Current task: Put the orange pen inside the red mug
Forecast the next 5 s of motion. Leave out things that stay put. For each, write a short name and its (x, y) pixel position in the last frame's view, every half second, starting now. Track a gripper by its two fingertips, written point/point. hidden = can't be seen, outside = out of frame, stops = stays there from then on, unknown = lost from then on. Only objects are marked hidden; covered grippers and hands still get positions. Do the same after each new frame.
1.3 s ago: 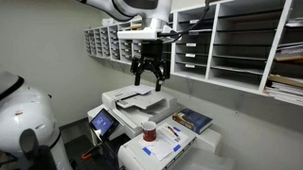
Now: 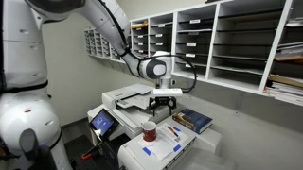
orange pen: (173, 131) (173, 131) (173, 131) (173, 131) (173, 131) (173, 131) (172, 130) (165, 122) (152, 116) (145, 116) (146, 123)
gripper: (170, 115)/(155, 116) (172, 119)/(157, 118) (175, 119)/(162, 121) (177, 124)/(167, 125) (175, 127)/(168, 128) (174, 130)/(170, 131) (173, 129)/(171, 129) (164, 119)/(162, 120) (149, 112)/(147, 112) (143, 114)/(142, 114) (146, 117)/(143, 117)

